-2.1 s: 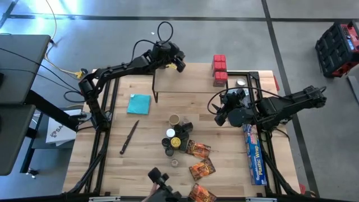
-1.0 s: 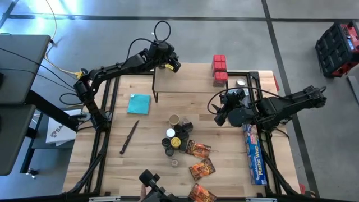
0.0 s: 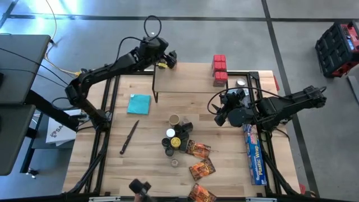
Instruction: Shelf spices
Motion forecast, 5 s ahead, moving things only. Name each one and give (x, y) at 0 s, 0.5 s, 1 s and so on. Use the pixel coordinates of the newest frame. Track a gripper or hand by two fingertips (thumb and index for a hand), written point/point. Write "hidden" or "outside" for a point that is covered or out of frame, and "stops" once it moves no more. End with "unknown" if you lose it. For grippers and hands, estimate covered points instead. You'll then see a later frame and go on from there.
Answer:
black spice tin: (187, 127) (187, 127) (187, 127) (187, 127) (188, 124) (189, 116) (190, 108) (199, 71) (201, 62) (203, 63) (205, 63)
hand on the right: outside outside outside outside outside outside outside outside (239, 198)/(234, 185) (240, 195)/(235, 180) (241, 193)/(236, 177)
robot's left gripper: (166, 43)/(175, 51) (163, 74)/(168, 82) (156, 95)/(161, 103) (153, 100)/(158, 108) stops
robot's right gripper: (212, 104)/(219, 96) (202, 127)/(204, 116) (192, 134)/(191, 124) (190, 131)/(188, 123) (189, 130)/(187, 123) (190, 129)/(189, 125) (193, 109)/(193, 105) (201, 71)/(202, 67) (203, 62)/(204, 58) (204, 63)/(205, 59) (206, 63)/(207, 58)

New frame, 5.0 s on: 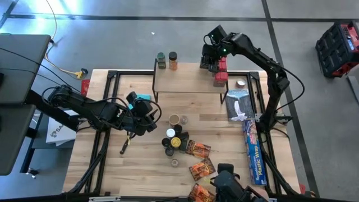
robot's right gripper: (206, 63)/(207, 58) (207, 62)/(208, 57) (208, 62)/(208, 56) (208, 62)/(208, 55) (209, 61)/(209, 54) (208, 62)/(208, 55) (208, 70)/(207, 63) (198, 123)/(196, 117) (188, 139)/(187, 132) (187, 141)/(184, 131) (185, 139)/(183, 132)

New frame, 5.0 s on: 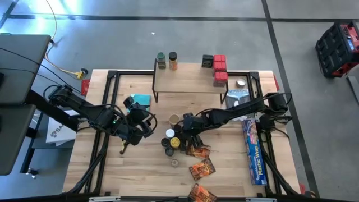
black spice tin: (183, 136) (187, 132) (192, 113) (198, 82) (203, 71) (204, 69) (205, 70) (206, 69) (206, 68) stops
hand on the right: outside outside outside outside outside (237, 201)/(235, 192) (237, 201)/(235, 190) (237, 200)/(236, 188) (236, 199)/(237, 187) (235, 197)/(238, 186) outside
robot's right gripper: (185, 139)/(183, 132) (185, 138)/(184, 134) (194, 118)/(194, 114) (200, 80)/(200, 75) (204, 72)/(204, 67) (206, 69)/(206, 65) (206, 71)/(206, 67) (207, 69)/(207, 65) (209, 68)/(210, 61) stops

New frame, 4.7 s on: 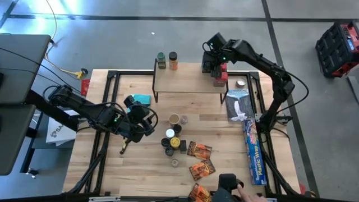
black spice tin: (183, 146) (183, 146) (183, 146) (183, 146) (183, 146) (188, 143) (191, 141) stops
robot's right gripper: (210, 67)/(210, 60) (209, 64)/(209, 56) (195, 111)/(195, 103) (182, 154)/(182, 145) (181, 149)/(181, 148) (186, 145)/(186, 145) (197, 133)/(197, 133) (190, 141)/(190, 137) (194, 148)/(189, 139) (198, 141)/(190, 138) (196, 140)/(187, 140)

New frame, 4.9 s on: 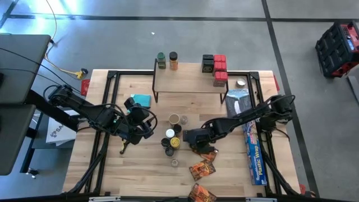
black spice tin: (191, 141) (192, 137) (192, 133) (193, 117) (198, 89) (201, 77) (204, 76) (205, 75) stops
robot's right gripper: (196, 140)/(187, 139) (198, 142)/(191, 139) (195, 142)/(192, 138) (195, 122)/(193, 117) (201, 89)/(201, 84) (203, 84)/(203, 79) (207, 80)/(207, 73) (209, 76)/(210, 68) (208, 74)/(209, 66) (205, 83)/(205, 80) (206, 74)/(206, 74)

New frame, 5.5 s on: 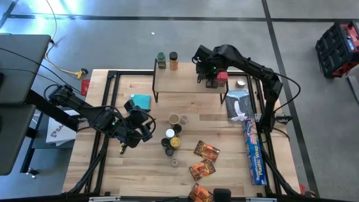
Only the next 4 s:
robot's left gripper: (151, 110)/(156, 118) (151, 110)/(156, 118) (151, 110)/(156, 118) (151, 113)/(156, 121) (152, 111)/(156, 120) (154, 112)/(159, 120) (155, 107)/(161, 113) (156, 110)/(162, 117) (160, 123)/(165, 131)
robot's right gripper: (209, 75)/(209, 75) (210, 74)/(210, 74) (207, 89)/(207, 89) (209, 134)/(209, 134) (207, 181)/(205, 179) (212, 192)/(210, 191) (210, 187)/(210, 187) (209, 182)/(209, 182) (203, 199)/(203, 199)

